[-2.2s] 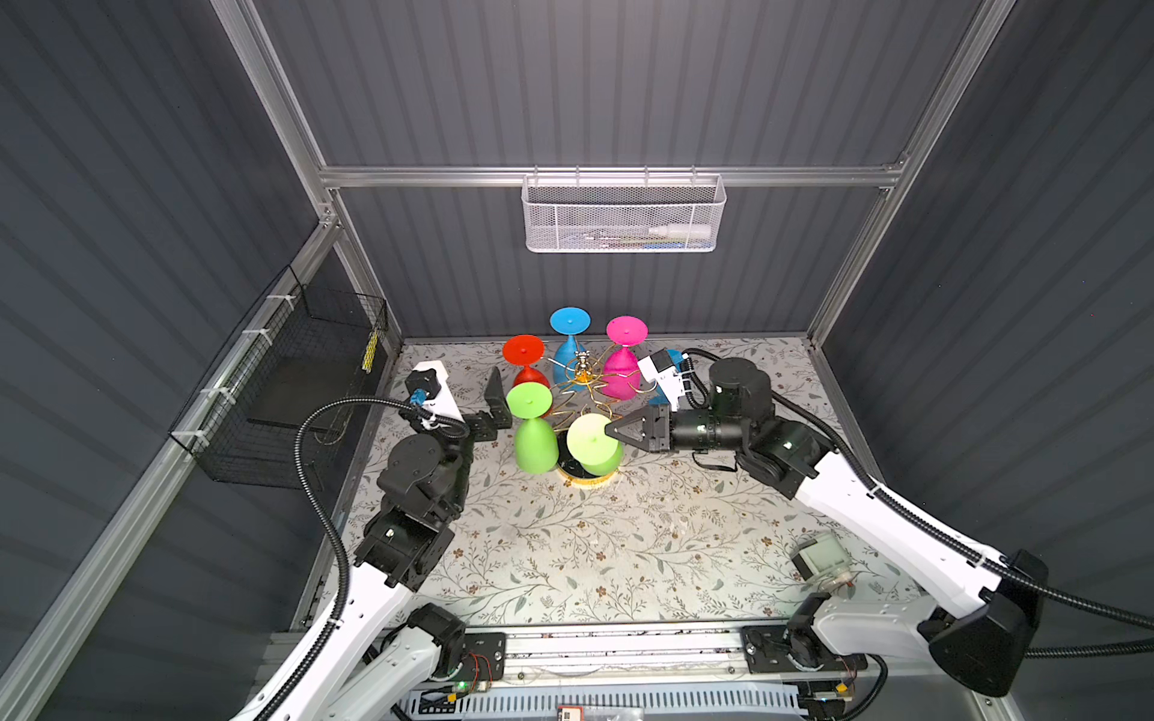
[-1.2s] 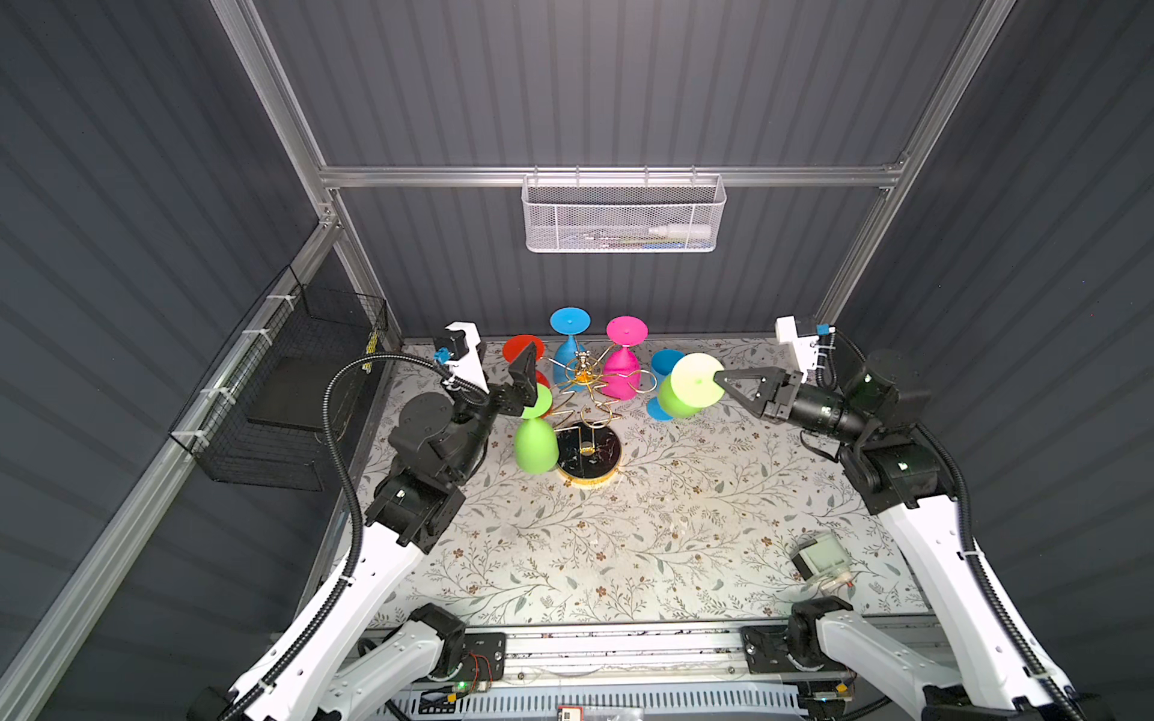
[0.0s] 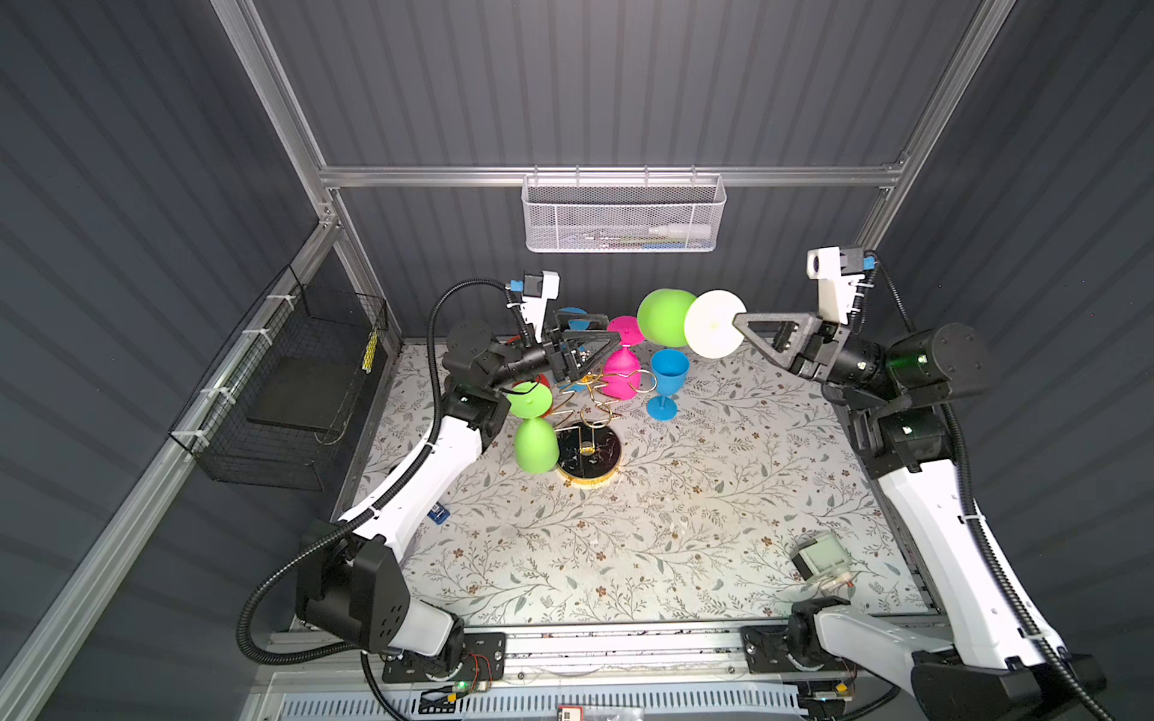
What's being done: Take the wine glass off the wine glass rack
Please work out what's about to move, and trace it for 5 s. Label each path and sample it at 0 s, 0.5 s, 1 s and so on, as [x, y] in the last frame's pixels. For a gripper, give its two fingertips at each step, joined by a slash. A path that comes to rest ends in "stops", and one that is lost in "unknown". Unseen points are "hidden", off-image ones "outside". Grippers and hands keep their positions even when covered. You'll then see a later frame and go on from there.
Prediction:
green plastic wine glass: [689, 321] [662, 317] [655, 314] [649, 313] [648, 310] [639, 304] [613, 287] [604, 281] [683, 333] [727, 371] hidden
robot's left gripper: [607, 319]/[617, 335] [611, 319]/[615, 338] [613, 319]/[613, 338] [615, 323]/[611, 332] [610, 326]/[606, 333] [595, 333]/[594, 334] [580, 309]/[580, 309] [586, 302]/[586, 303] [668, 345]/[669, 346] [714, 409]/[715, 410] [705, 443]/[706, 445]
robot's right gripper: [733, 319]/[732, 319] [708, 314]/[707, 313] [706, 313]/[705, 313] [703, 311]/[701, 310] [708, 303]/[706, 303] [716, 299]/[701, 294] [728, 338]/[731, 327] [724, 348]/[751, 339] [752, 350]/[793, 350] [776, 402]/[824, 412] [770, 409]/[816, 423]

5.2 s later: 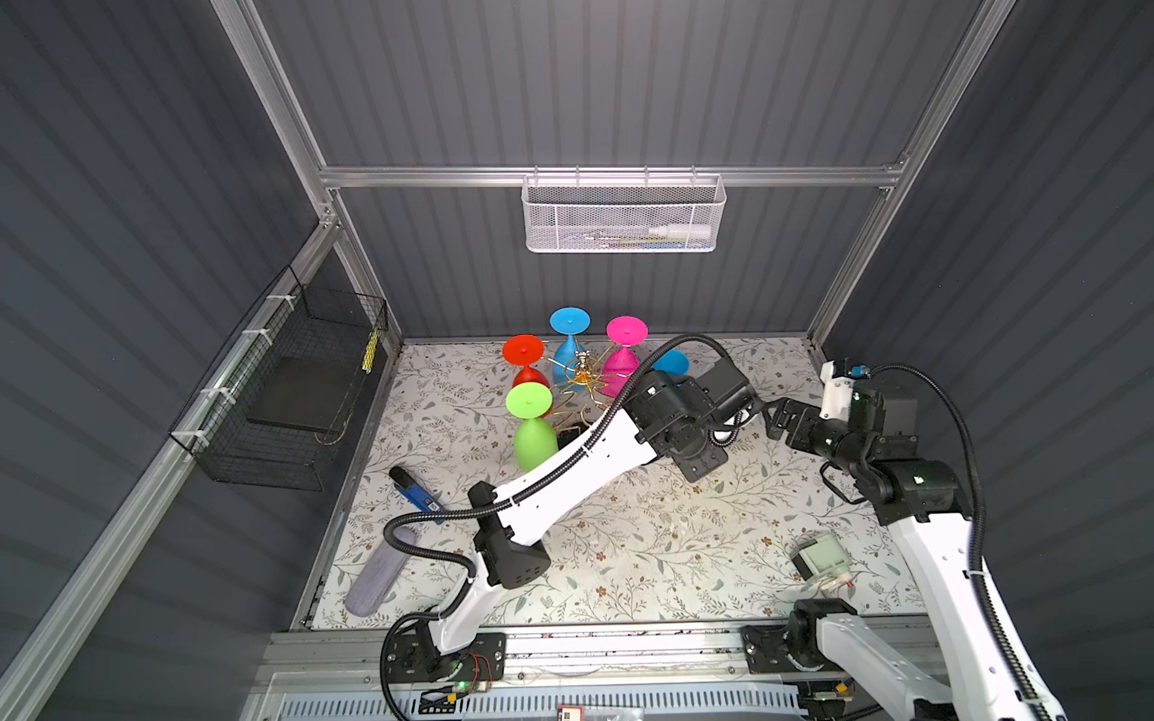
green plastic wine glass: hidden [680, 476] [671, 476] [666, 481] [661, 488] stops
robot's left gripper: [697, 453]/[698, 454] [677, 486]/[678, 488] [672, 489]/[672, 490] [669, 489]/[671, 493] [665, 488]/[671, 497] [661, 473]/[677, 499] [660, 430]/[686, 463] [519, 382]/[565, 399] [501, 361]/[544, 366] [474, 367]/[502, 361] [501, 392]/[514, 385]
robot's right gripper: [765, 407]/[810, 420] [760, 404]/[804, 418] [760, 404]/[804, 418] [758, 404]/[803, 418] [757, 404]/[801, 417] [757, 403]/[801, 416] [756, 401]/[800, 414] [753, 391]/[795, 404] [742, 385]/[782, 397] stops

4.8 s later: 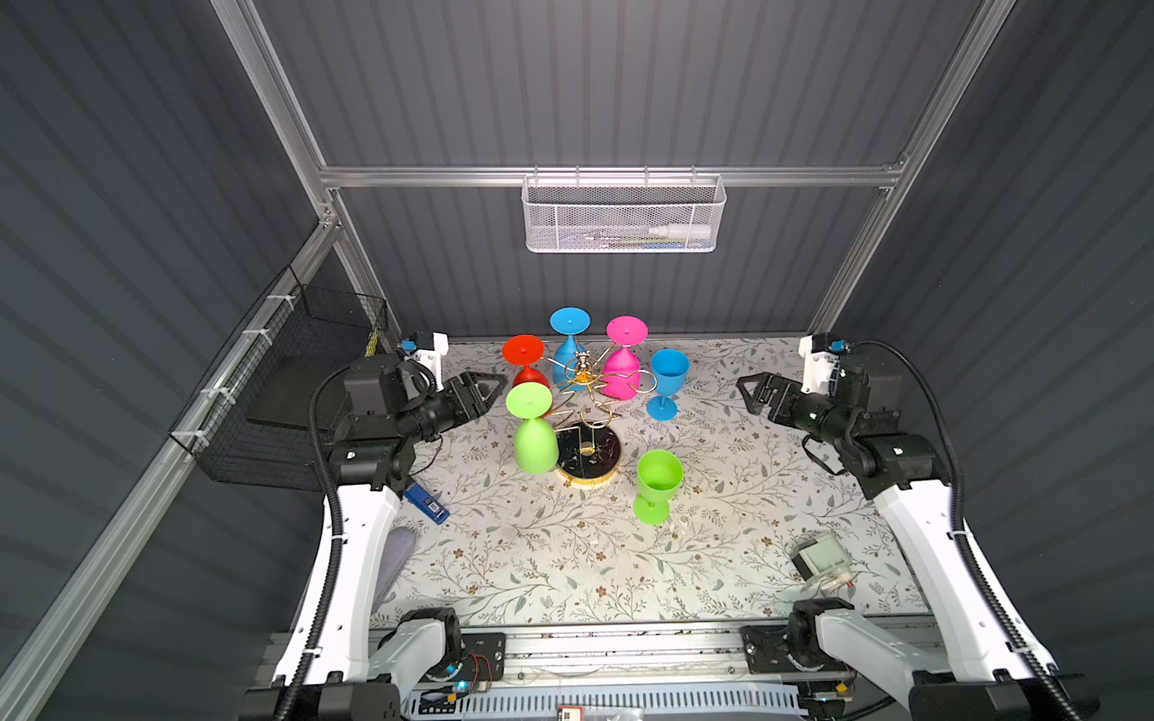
green plastic wine glass: [534, 429] [534, 429] [534, 429] [530, 418] [523, 413] [523, 408] [520, 409] [521, 403] [525, 398] [528, 391] [519, 386]
robot's left gripper: [489, 388]/[506, 379] [507, 401]/[519, 393] [514, 401]/[521, 395] [517, 399]/[519, 397] [517, 398]/[518, 397] [515, 392]/[516, 391] [513, 395]/[514, 395] [514, 387]/[515, 387] [519, 381]/[520, 381] [524, 375]/[524, 374] [517, 369]/[518, 369]

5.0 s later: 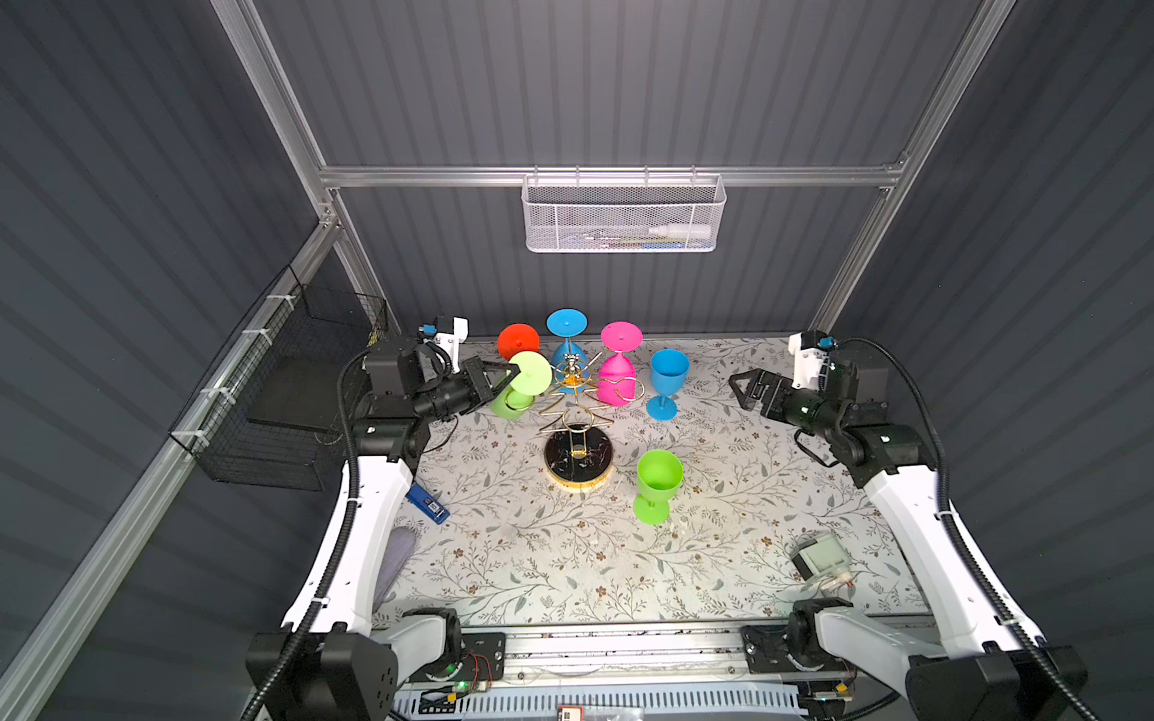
green plastic wine glass: [519, 386] [494, 384] [476, 378] [474, 351] [512, 333] [554, 330] [575, 328] [595, 331] [603, 335] [602, 337] [604, 344]
robot's left gripper: [517, 369]/[518, 369] [497, 370]/[498, 369] [479, 369]/[480, 369] [482, 346]/[483, 346] [507, 323]/[508, 323] [539, 319]/[539, 319] [555, 316]/[555, 316] [572, 317]/[573, 317] [581, 322]/[581, 321] stops
robot's right gripper: [730, 379]/[768, 391] [730, 380]/[768, 391] [730, 380]/[769, 391] [732, 379]/[770, 388] [716, 382]/[749, 369] [650, 394]/[675, 348] [612, 374]/[634, 319] [592, 363]/[610, 308] [580, 351]/[594, 313] [582, 339]/[590, 318] [586, 338]/[590, 328]

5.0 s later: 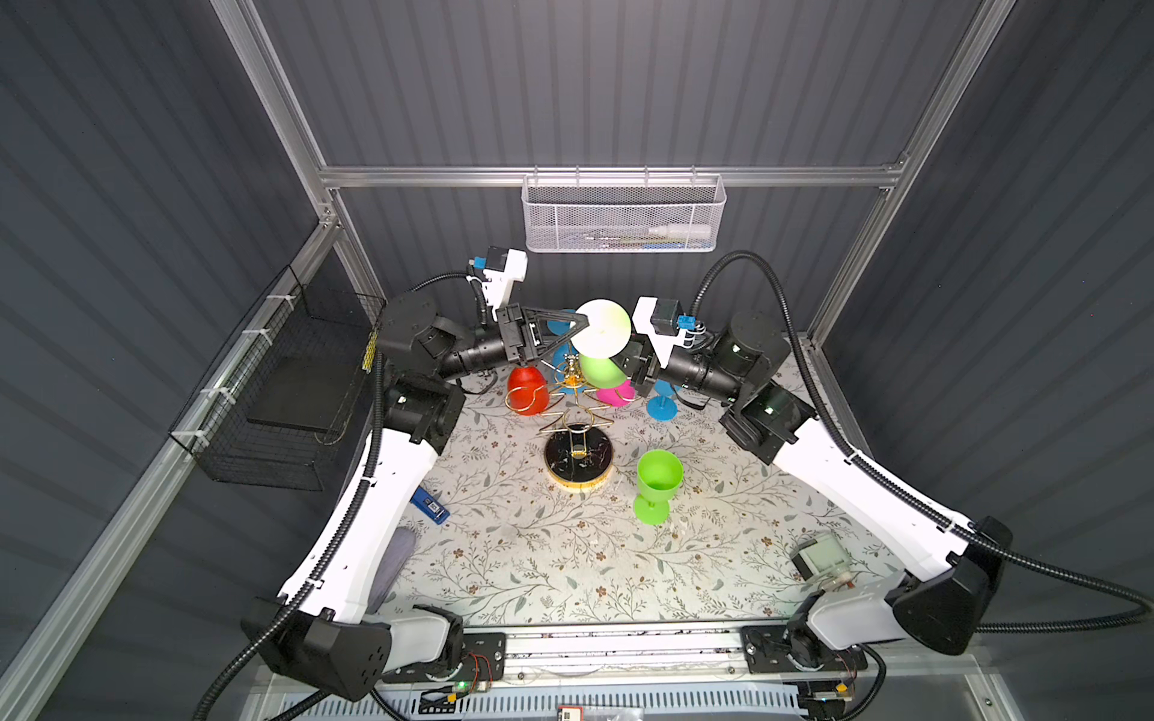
green plastic wine glass: [604, 344] [609, 351] [654, 337] [678, 322] [664, 315] [654, 311] [645, 306] [640, 303] [633, 305] [609, 292] [485, 296]
robot's left gripper: [586, 321]/[586, 320] [582, 315]/[585, 312] [545, 312]/[558, 315] [581, 323]/[583, 318] [594, 318]/[589, 315] [598, 324]/[593, 320] [601, 325]/[597, 322] [598, 321]/[596, 321] [595, 320]/[594, 319] [578, 310]/[578, 310] [489, 321]/[491, 321]
robot's right gripper: [586, 338]/[590, 328] [595, 335]/[598, 327] [667, 305]/[672, 299] [703, 284]/[707, 279] [686, 281]/[689, 277] [683, 276]/[686, 272] [664, 272]/[667, 268] [668, 268]/[669, 264] [665, 292]/[674, 272] [682, 321]/[694, 295] [701, 336]/[728, 316]

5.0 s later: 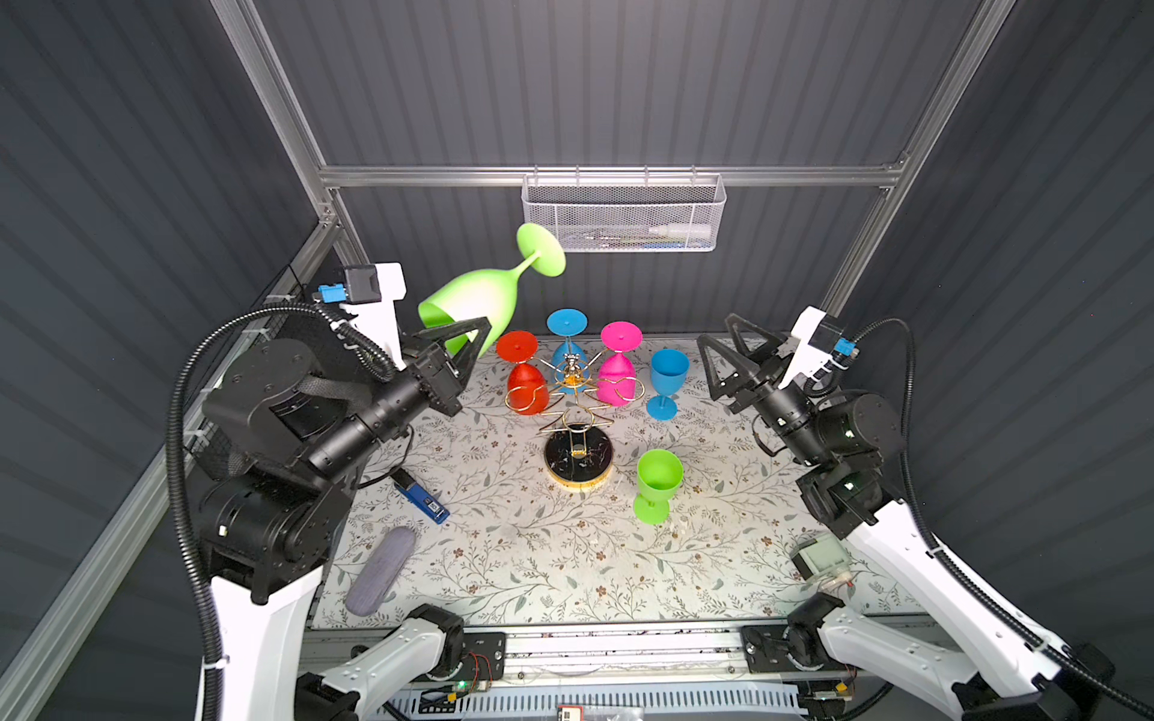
green plastic wine glass: [485, 296] hidden hidden [445, 411] [447, 418] [458, 412] [463, 409] stops
robot's left gripper: [489, 321]/[491, 321] [453, 368]/[455, 368] [456, 398]/[458, 398] [462, 411]/[463, 411] [462, 410]/[464, 410] [474, 400]/[475, 400] [474, 398]/[479, 398] [468, 393]/[487, 393] [459, 371]/[486, 371] [439, 347]/[474, 346] [429, 340]/[472, 342]
robot's right gripper: [701, 336]/[728, 316] [709, 343]/[749, 332] [713, 353]/[755, 344] [717, 355]/[759, 346] [720, 358]/[763, 350] [722, 358]/[765, 351] [722, 361]/[765, 354] [719, 361]/[761, 355] [713, 360]/[751, 355] [680, 342]/[703, 344] [654, 329]/[666, 338]

